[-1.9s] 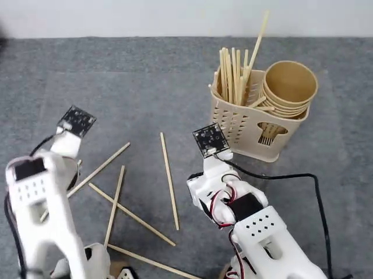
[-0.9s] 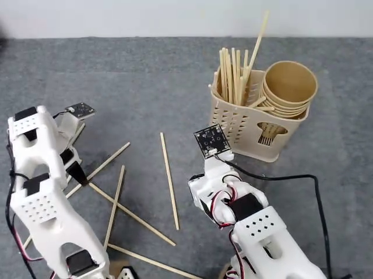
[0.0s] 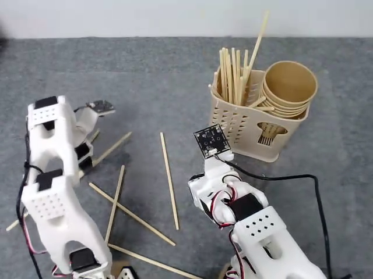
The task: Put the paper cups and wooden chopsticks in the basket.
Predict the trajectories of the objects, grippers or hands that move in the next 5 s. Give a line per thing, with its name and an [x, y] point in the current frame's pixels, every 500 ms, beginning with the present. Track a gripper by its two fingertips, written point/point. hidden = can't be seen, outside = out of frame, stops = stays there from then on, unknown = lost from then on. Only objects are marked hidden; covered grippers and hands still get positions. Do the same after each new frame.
wooden chopstick: [86, 169] [93, 134] [140, 67] [192, 46] [222, 41] [228, 61] [229, 86] [231, 94] stops
wooden chopstick: [68, 172] [81, 179] stops
wooden chopstick: [51, 196] [52, 170] [103, 110] [179, 79] [217, 70] [221, 80] [219, 87] stops
left gripper: [82, 166]/[87, 170] [85, 139]/[90, 144] [133, 76]/[138, 79] [194, 24]/[200, 25] [226, 6]/[233, 8] [221, 22]/[240, 30] [152, 40]/[181, 46] [80, 82]/[108, 90] [78, 136]/[102, 148] [102, 168]/[122, 180] [111, 176]/[122, 182]
right gripper: [192, 180]/[198, 176] [192, 180]/[198, 176] [193, 183]/[199, 178] [192, 184]/[198, 180] [190, 186]/[196, 182] stops

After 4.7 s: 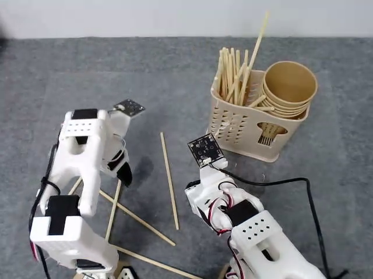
wooden chopstick: [112, 216] [107, 217] [78, 193] [82, 188] [87, 182] [88, 180] [86, 180] [86, 178] stops
left gripper: [110, 176]/[128, 187] [112, 176]/[118, 180] [105, 151]/[110, 154] [102, 147]/[112, 154] [99, 144]/[114, 154] [101, 147]/[114, 156] [107, 153]/[115, 159] [108, 149]/[113, 153] [101, 149]/[109, 154] [92, 155]/[104, 165] [92, 155]/[105, 164]

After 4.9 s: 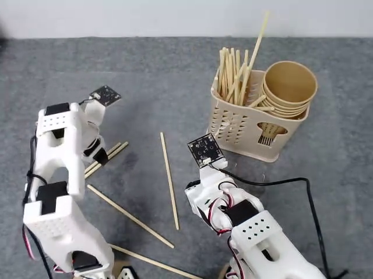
wooden chopstick: [80, 176] [79, 171] [75, 171] [76, 180] [76, 180] [76, 180] [73, 181] [70, 183] stops
wooden chopstick: [85, 177] [81, 173] [77, 173] [83, 180] [83, 180] [83, 180] [79, 180] stops
left gripper: [91, 156]/[105, 165] [94, 152]/[103, 160] [90, 156]/[96, 160] [86, 147]/[91, 151] [98, 156]/[110, 165] [101, 158]/[111, 167] [103, 159]/[108, 164] [96, 156]/[101, 160] [90, 154]/[96, 160] [80, 162]/[92, 172] [81, 166]/[93, 176]

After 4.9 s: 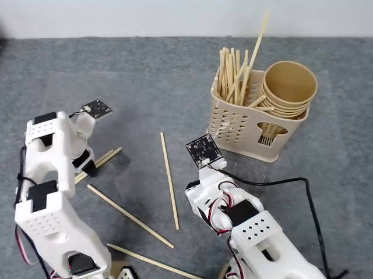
left gripper: [82, 167]/[94, 177] [80, 165]/[88, 172] [76, 166]/[81, 170] [65, 173]/[70, 178] [61, 177]/[68, 183] [62, 178]/[71, 186] [63, 179]/[73, 189] [64, 181]/[70, 186] [67, 179]/[72, 184] [69, 179]/[74, 184] [71, 179]/[77, 185]

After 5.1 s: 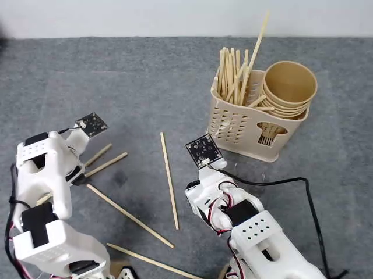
wooden chopstick: [71, 177] [73, 179] [75, 181] [78, 181] [81, 181] [83, 181] [85, 176] [89, 144] [139, 71] [195, 48] [228, 55]
wooden chopstick: [81, 179] [80, 178] [80, 180] [80, 184] [80, 187] [80, 191] stops
left gripper: [71, 178]/[78, 185] [70, 181]/[75, 186] [72, 180]/[77, 185] [73, 181]/[78, 185] [74, 181]/[78, 186] [75, 181]/[79, 186] [76, 177]/[80, 181] [82, 148]/[87, 152] [135, 74]/[140, 77] [192, 16]/[199, 17] [226, 37]/[233, 38]

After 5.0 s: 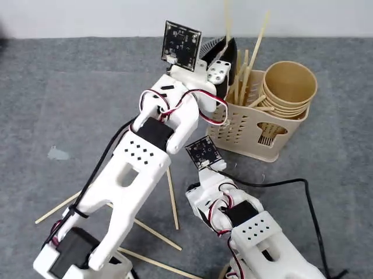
wooden chopstick: [228, 55] [222, 91] [221, 101] [221, 101] [221, 101] [221, 101] [221, 101] hidden hidden [221, 101] [221, 101]
wooden chopstick: [170, 181] [170, 181] [170, 181] [170, 181] [170, 181] [170, 181] [173, 182] [197, 125] [231, 71] [255, 53] [248, 67]
left gripper: [226, 37]/[233, 38] [193, 42]/[216, 47] [87, 81]/[105, 84] [63, 142]/[72, 145] [63, 165]/[70, 167] [63, 167]/[70, 169] stops
right gripper: [189, 189]/[195, 185] [189, 189]/[195, 185] [189, 189]/[195, 185] [182, 186]/[192, 181] [161, 170]/[177, 163] [160, 165]/[173, 160] [161, 161]/[167, 159] [189, 94]/[196, 92] [233, 33]/[241, 31] [265, 13]/[273, 12] [252, 30]/[259, 30]

